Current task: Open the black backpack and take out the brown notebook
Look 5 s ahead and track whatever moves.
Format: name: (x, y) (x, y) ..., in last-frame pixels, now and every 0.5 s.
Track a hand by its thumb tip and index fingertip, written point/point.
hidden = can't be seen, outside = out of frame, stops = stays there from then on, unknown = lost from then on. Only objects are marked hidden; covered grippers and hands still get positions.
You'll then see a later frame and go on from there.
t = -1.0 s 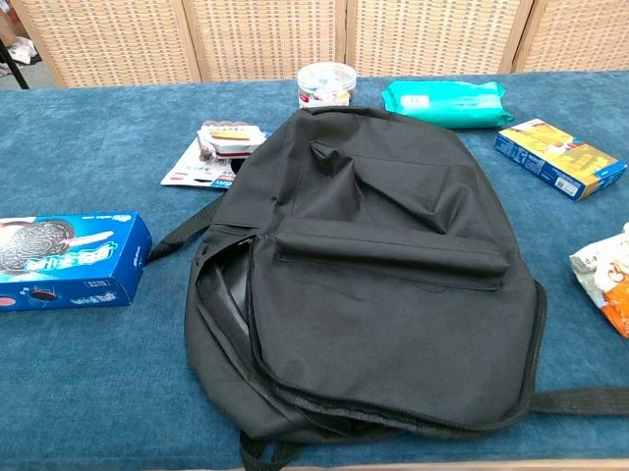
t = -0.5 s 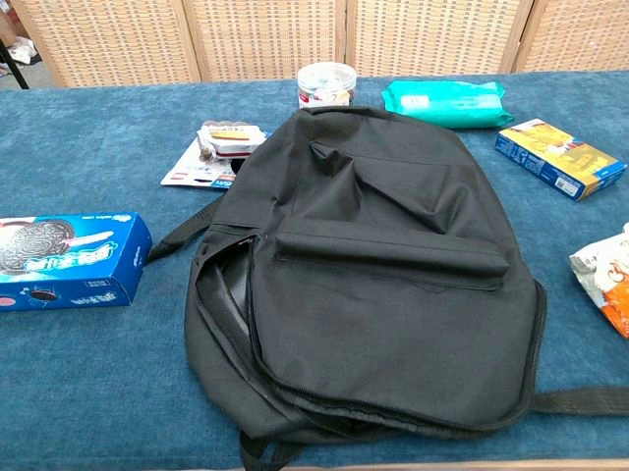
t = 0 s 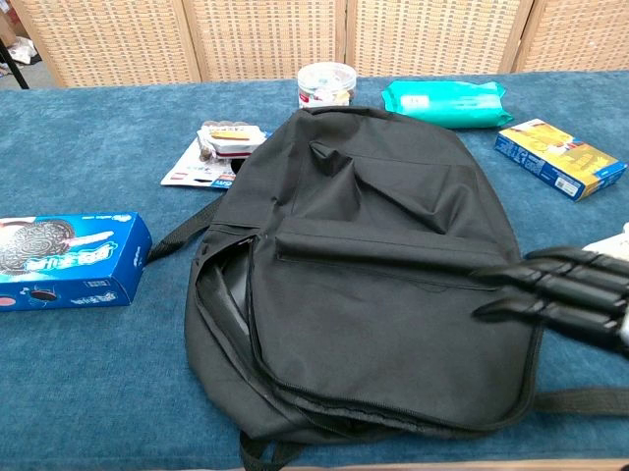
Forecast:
black backpack: (362, 280) (362, 280) (360, 279) (355, 277) (352, 274) (350, 266) (349, 262) (349, 261) (349, 258) (350, 253) (353, 246)
brown spiral notebook: hidden hidden (379, 265) (379, 265) (379, 265) (379, 265) (379, 265) (379, 265) (379, 265) (381, 262) (387, 255)
left robot hand: outside outside outside outside outside (113, 322)/(202, 201) (175, 342)/(256, 248) (258, 349)/(331, 277) (310, 346)/(378, 280) (348, 338)/(408, 284) (374, 321)/(425, 285)
right robot hand: (590, 469)/(473, 314) (499, 469)/(388, 368) (452, 390)/(394, 329) (408, 289)/(386, 250) (385, 177)/(379, 133) (366, 128)/(366, 86) (356, 119)/(356, 78) (353, 120)/(353, 78) (357, 112)/(357, 70) (364, 102)/(364, 60) (369, 94)/(369, 52)

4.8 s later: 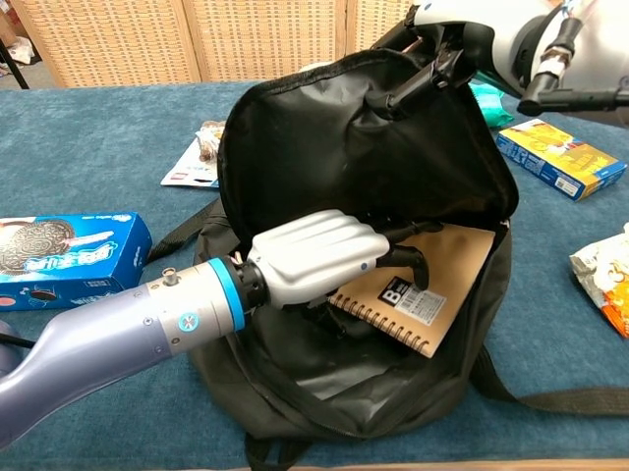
black backpack: (352, 248) (356, 243) (356, 242) (356, 241) (357, 243) (358, 246) (360, 249) (360, 252) (361, 257) (359, 264) (359, 268)
brown spiral notebook: (384, 258) (390, 249) (387, 246) (378, 245) (372, 238) (373, 227) (383, 218) (348, 98) (195, 31) (123, 93) (111, 182)
left robot hand: (369, 326)/(423, 287) (381, 313)/(428, 281) (374, 290)/(402, 271) (352, 271)/(369, 260) (323, 246)/(337, 233) (314, 210)/(327, 193) (311, 160)/(322, 133) (239, 30)/(257, 24) outside (40, 27)/(44, 0) outside
right robot hand: (369, 97)/(369, 55) (369, 89)/(370, 48) (383, 86)/(384, 45) (407, 85)/(408, 46) (427, 89)/(428, 52) (439, 97)/(433, 60) (449, 85)/(436, 65) (457, 87)/(445, 67) (450, 95)/(434, 80) (435, 117)/(419, 95) (494, 134)/(450, 68)

